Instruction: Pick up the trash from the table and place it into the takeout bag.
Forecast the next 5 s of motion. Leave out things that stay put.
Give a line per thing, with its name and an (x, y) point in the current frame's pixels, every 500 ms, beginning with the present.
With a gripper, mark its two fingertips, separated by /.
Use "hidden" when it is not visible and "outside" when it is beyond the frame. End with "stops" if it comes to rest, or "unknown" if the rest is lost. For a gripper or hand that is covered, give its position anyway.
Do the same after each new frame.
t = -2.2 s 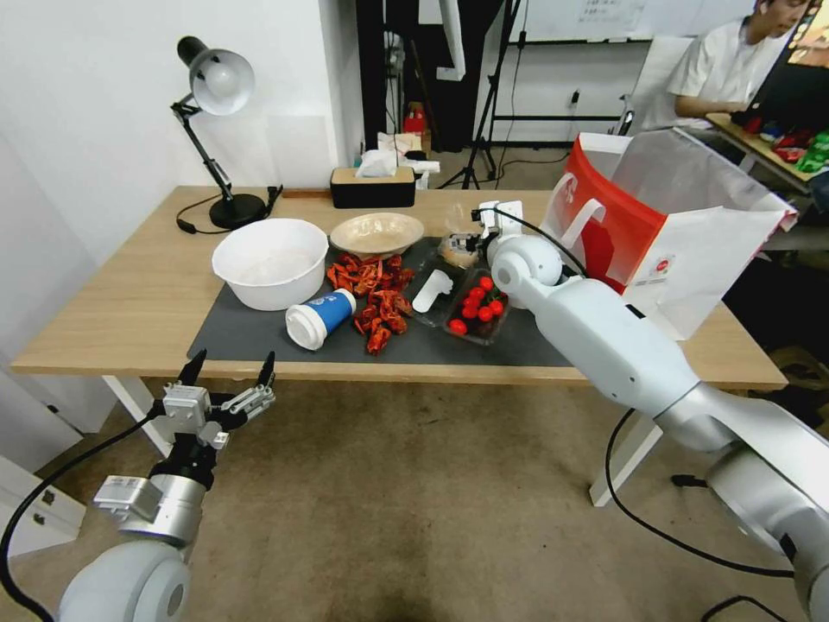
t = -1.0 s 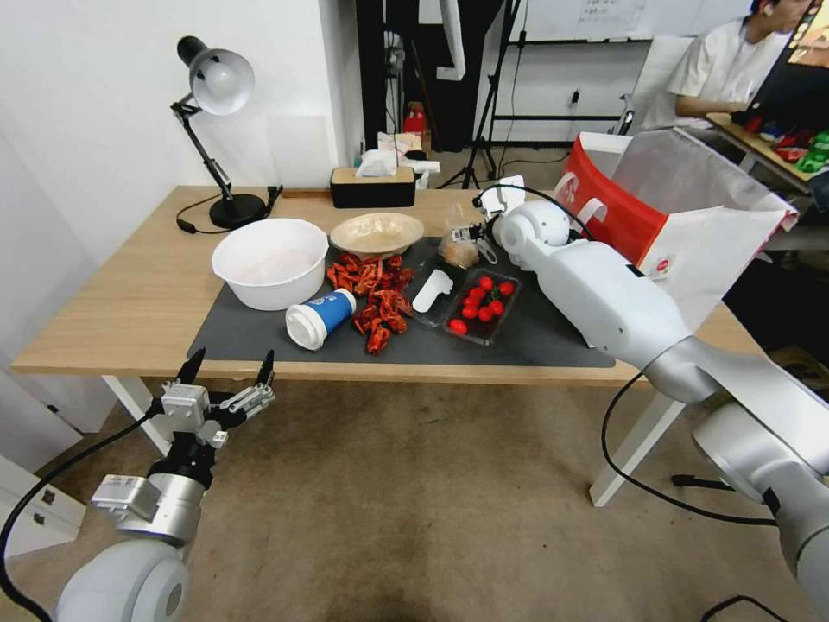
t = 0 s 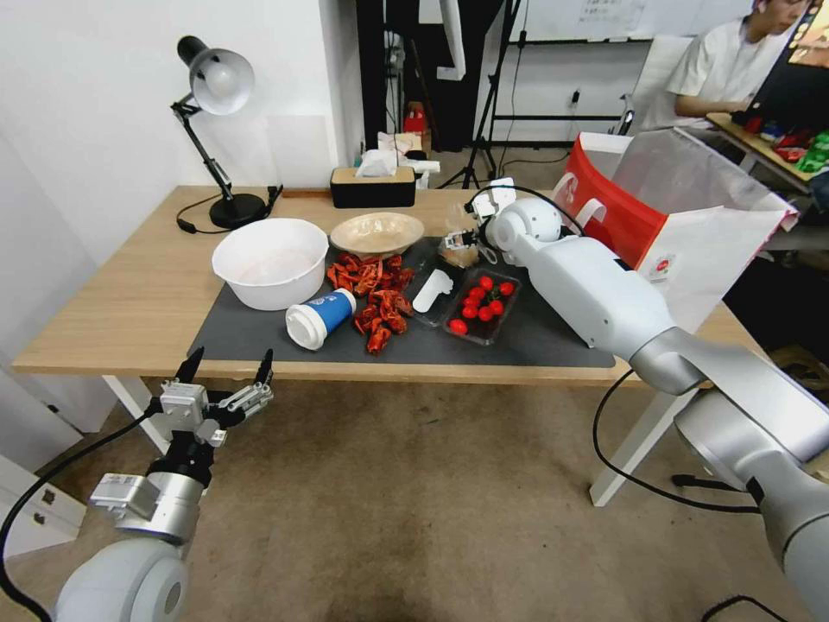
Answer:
bun in clear plastic wrapper: (459, 242) (459, 242) (459, 242) (459, 243) (459, 243) (460, 244) (461, 242) (465, 232) (479, 190) (543, 125) (634, 101)
robot's right gripper: (489, 230)/(447, 238) (485, 229)/(443, 237) (483, 232)/(442, 239) (488, 236)/(447, 242) (483, 239)/(442, 245) (480, 241)/(444, 247) (464, 246)/(453, 248) (465, 242)/(462, 242) (490, 191)/(487, 192) (522, 146)/(519, 147) (680, 91)/(674, 92)

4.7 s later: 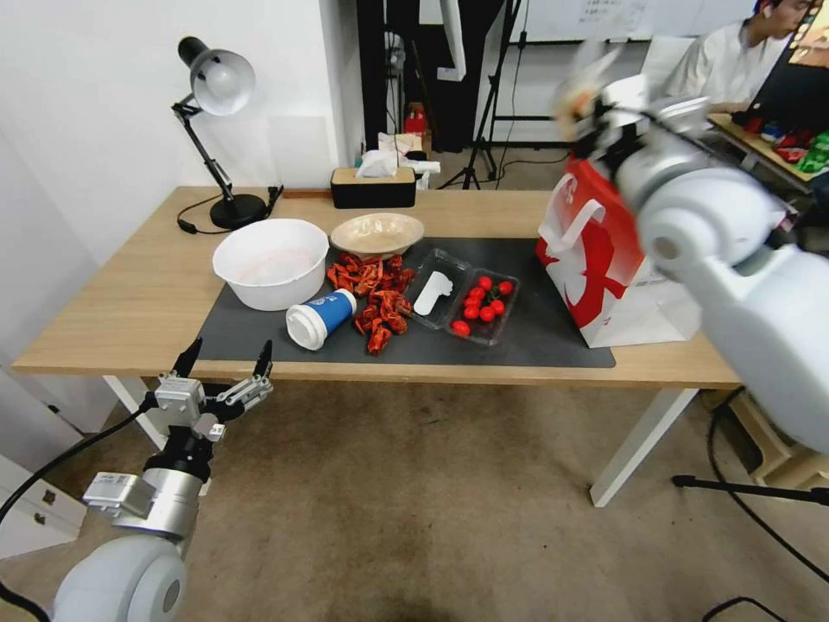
bun in clear plastic wrapper: (582, 93) (668, 106) (649, 179) hidden hidden hidden hidden hidden hidden hidden hidden
robot's left gripper: (203, 339)/(270, 342) (212, 338)/(279, 341) (209, 336)/(278, 339) (209, 331)/(278, 336) (207, 333)/(275, 336) (210, 333)/(278, 337) (215, 339)/(281, 343) (218, 344)/(284, 347) (218, 343)/(284, 346) (210, 317)/(278, 324) (237, 272)/(302, 297)
robot's right gripper: (595, 97)/(590, 99) (692, 105)/(673, 108) (720, 110)/(656, 118) (726, 115)/(643, 126) (676, 118)/(601, 118) (665, 220)/(595, 224) (654, 310)/(587, 310) (637, 344)/(574, 343) (634, 353)/(572, 353) (631, 349)/(569, 349) (601, 328)/(542, 332)

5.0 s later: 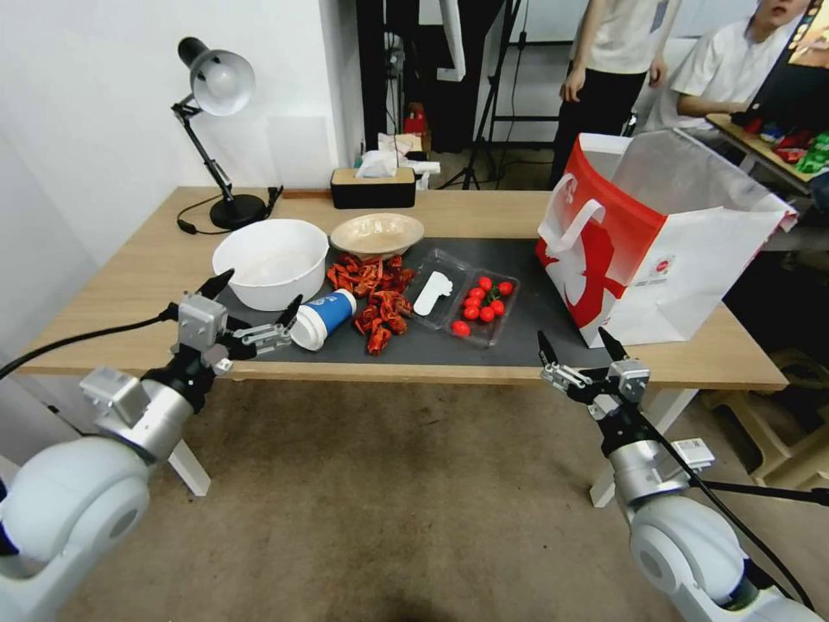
blue paper cup with white lid: (320, 317) (320, 317) (320, 317) (320, 317) (320, 317) (320, 317) (320, 317) (323, 319) (327, 312) (360, 254) (441, 157)
robot's left gripper: (237, 272)/(302, 297) (278, 270)/(333, 298) (307, 283)/(355, 314) (318, 280)/(364, 308) (320, 289)/(364, 316) (316, 294)/(359, 320) (306, 298)/(349, 323) (308, 306)/(348, 329) (315, 310)/(344, 327) (331, 266)/(362, 281) (442, 138)/(479, 149)
robot's right gripper: (601, 328)/(542, 332) (591, 349)/(533, 355) (599, 345)/(539, 351) (606, 346)/(546, 351) (613, 343)/(553, 347) (615, 342)/(554, 346) (616, 342)/(554, 346) (616, 341)/(555, 345) (617, 341)/(555, 345) (620, 338)/(558, 342) (630, 342)/(567, 345)

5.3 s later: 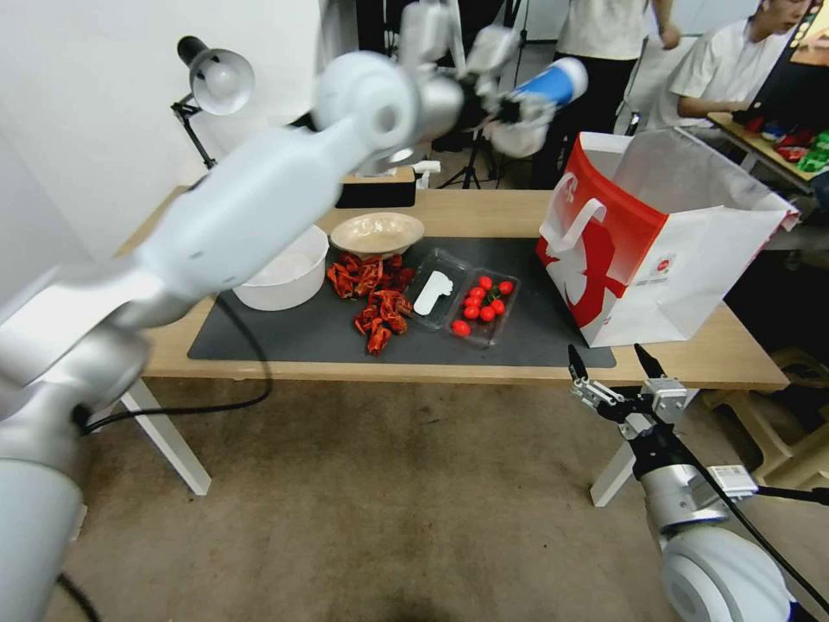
blue paper cup with white lid: (535, 104) (680, 86) hidden hidden hidden hidden hidden hidden hidden hidden hidden
robot's left gripper: (534, 91)/(576, 98) (671, 85)/(725, 88) (660, 135)/(723, 148) (632, 88)/(709, 94) (525, 74)/(593, 84) (396, 152)/(454, 172) (293, 242)/(359, 259) (232, 338)/(302, 344) (243, 365)/(309, 369) (248, 360)/(311, 364) (268, 299)/(323, 293)
robot's right gripper: (638, 344)/(574, 345) (657, 349)/(591, 348) (667, 351)/(600, 349) (662, 352)/(595, 350) (651, 351)/(585, 350) (645, 350)/(578, 350) (640, 348)/(573, 349) (638, 348)/(572, 349) (639, 349)/(572, 350) (631, 352)/(566, 353) (639, 354)/(573, 355)

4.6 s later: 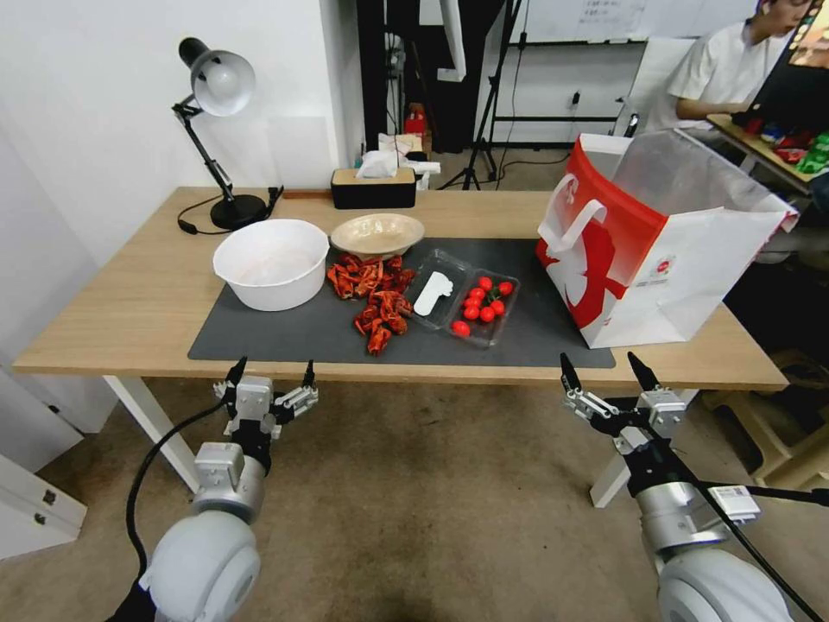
shallow beige bowl: (377, 235) (377, 235) (377, 235) (377, 235) (377, 235) (377, 235) (377, 235) (385, 229) (394, 223) (493, 99) (596, 59)
robot's left gripper: (248, 360)/(312, 363) (282, 283)/(332, 271) (346, 228)/(383, 197) (372, 241)/(407, 208) (365, 259)/(400, 228) (362, 261)/(394, 230) (357, 257)/(387, 224) (365, 257)/(385, 235) (378, 235)/(379, 234) (434, 142)/(434, 142) (577, 70)/(578, 70)
robot's right gripper: (631, 352)/(566, 354) (644, 354)/(577, 354) (657, 353)/(588, 352) (664, 355)/(594, 353) (666, 356)/(596, 354) (666, 357)/(596, 355) (664, 357)/(595, 355) (664, 357)/(595, 355) (664, 358)/(594, 356) (666, 358)/(595, 356) (675, 363)/(603, 359)

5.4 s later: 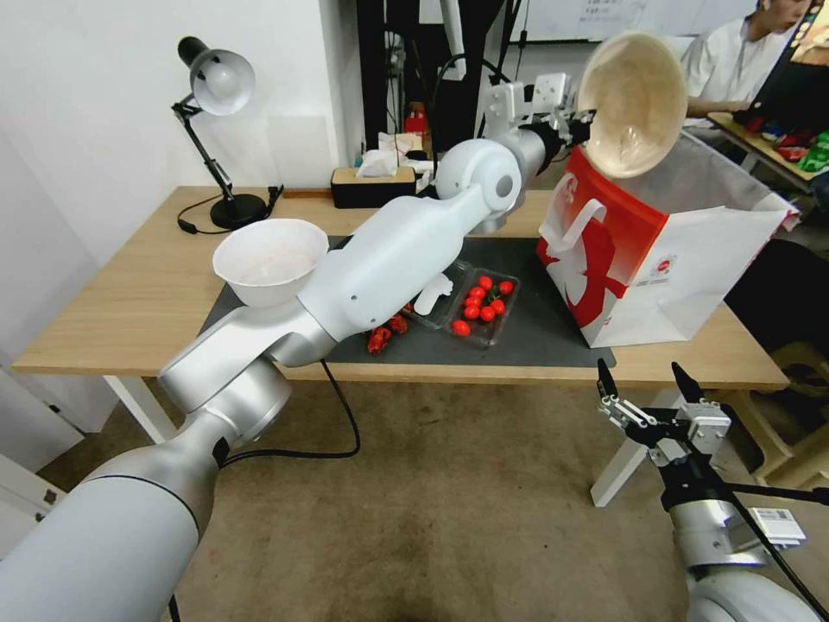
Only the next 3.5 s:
robot's left gripper: (597, 110)/(597, 110) (580, 110)/(616, 110) (436, 146)/(491, 155) (338, 219)/(393, 231) (262, 322)/(321, 327) (221, 362)/(284, 360) (226, 376)/(288, 371) (227, 375)/(289, 371)
robot's right gripper: (675, 363)/(604, 359) (676, 360)/(604, 357) (673, 355)/(601, 352) (664, 354)/(592, 352) (656, 353)/(585, 353) (641, 364)/(575, 364) (625, 374)/(563, 376) (625, 374)/(564, 376)

